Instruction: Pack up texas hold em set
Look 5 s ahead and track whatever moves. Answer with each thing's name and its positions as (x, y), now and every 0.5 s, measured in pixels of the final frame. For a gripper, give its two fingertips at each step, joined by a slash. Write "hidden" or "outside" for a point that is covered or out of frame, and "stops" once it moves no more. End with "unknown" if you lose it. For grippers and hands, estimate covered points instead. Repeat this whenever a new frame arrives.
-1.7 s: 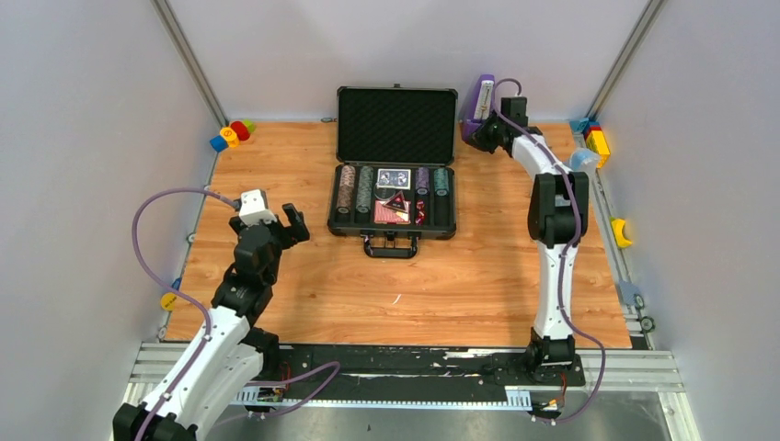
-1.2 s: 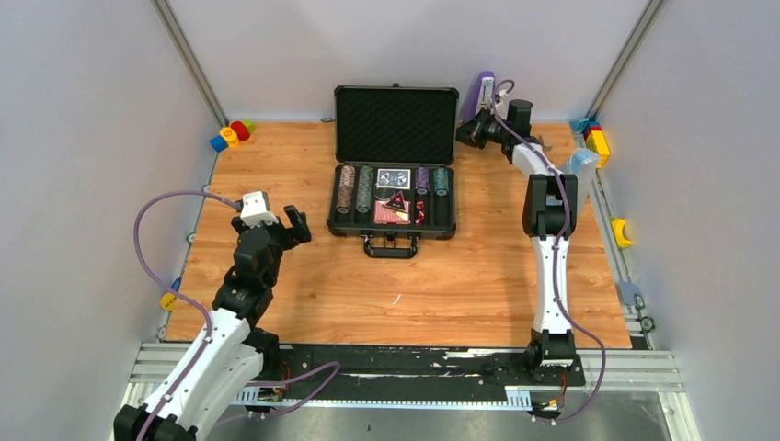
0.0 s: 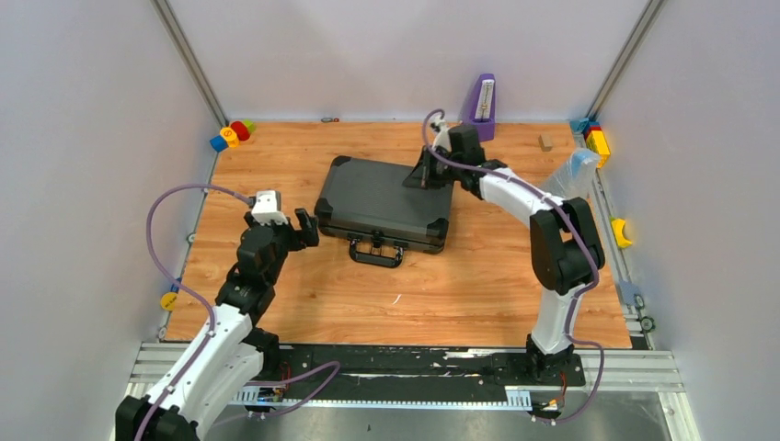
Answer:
robot's left gripper: (283, 219)/(315, 216) (326, 233)/(343, 234) (347, 247)/(354, 247) (335, 257)/(335, 257) (353, 245)/(353, 245) (365, 244)/(365, 244) (364, 237)/(364, 237) (346, 244)/(346, 244) (351, 249)/(351, 249) (369, 243)/(369, 243) (370, 240)/(370, 240)
robot's right gripper: (405, 182)/(405, 182) (394, 201)/(394, 201) (395, 206)/(396, 206) (398, 208)/(399, 208) (399, 209)/(400, 208) (398, 210)/(400, 209) (374, 226)/(401, 215) (383, 229)/(412, 218) (382, 231)/(413, 218) (379, 234)/(408, 219) (371, 236)/(399, 219)

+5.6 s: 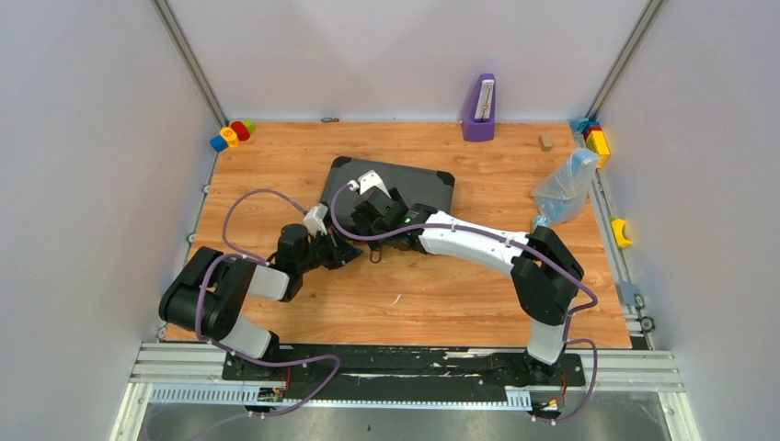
robot's left gripper: (363, 251)/(363, 251) (364, 256)/(364, 256) (374, 253)/(374, 253) (378, 245)/(378, 245) (378, 244)/(378, 244) (378, 245)/(378, 245) (369, 250)/(369, 250) (351, 253)/(351, 253) (369, 251)/(369, 251) stops
robot's right gripper: (377, 235)/(399, 221) (378, 235)/(399, 222) (378, 235)/(399, 222) (374, 237)/(400, 221) (387, 233)/(414, 222) (392, 229)/(417, 219) (390, 237)/(415, 223) (389, 237)/(415, 223) (383, 242)/(414, 223) (378, 243)/(407, 223) (385, 241)/(408, 223)

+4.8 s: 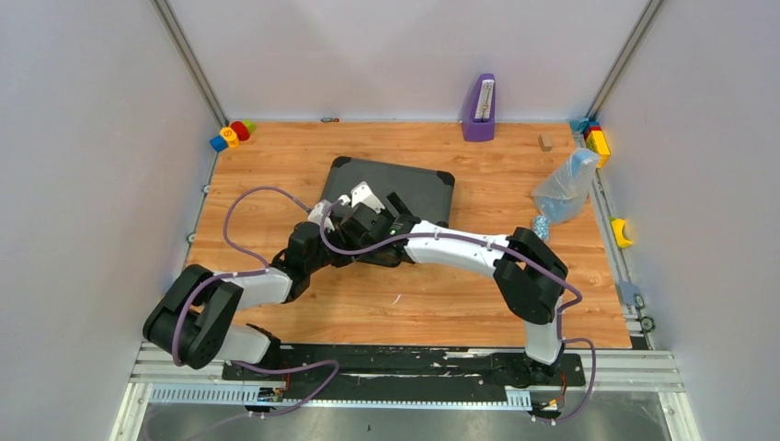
robot's left gripper: (368, 247)/(368, 247) (368, 247)/(368, 247) (375, 251)/(375, 251) (375, 246)/(375, 246) (381, 248)/(381, 248) (375, 248)/(375, 248) (377, 247)/(377, 247) (370, 245)/(370, 245) (314, 224)/(347, 226) (246, 235)/(282, 229) (257, 218)/(289, 217)
robot's right gripper: (381, 244)/(409, 223) (388, 238)/(408, 223) (386, 236)/(408, 221) (380, 232)/(402, 219) (375, 231)/(397, 219) (376, 228)/(397, 218) (388, 226)/(405, 221) (405, 232)/(423, 229) (460, 209)/(497, 212) (524, 211)/(558, 224) (516, 210)/(550, 218)

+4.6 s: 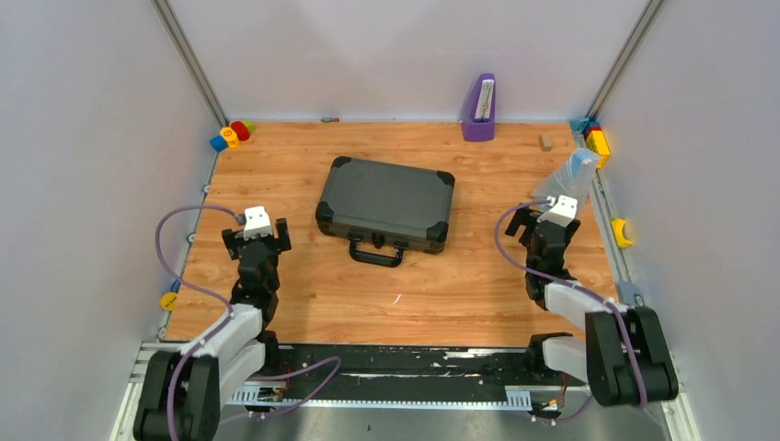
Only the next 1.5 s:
robot's left gripper: (240, 231)/(275, 224) (261, 214)/(294, 214) (260, 205)/(293, 205) (260, 205)/(293, 205)

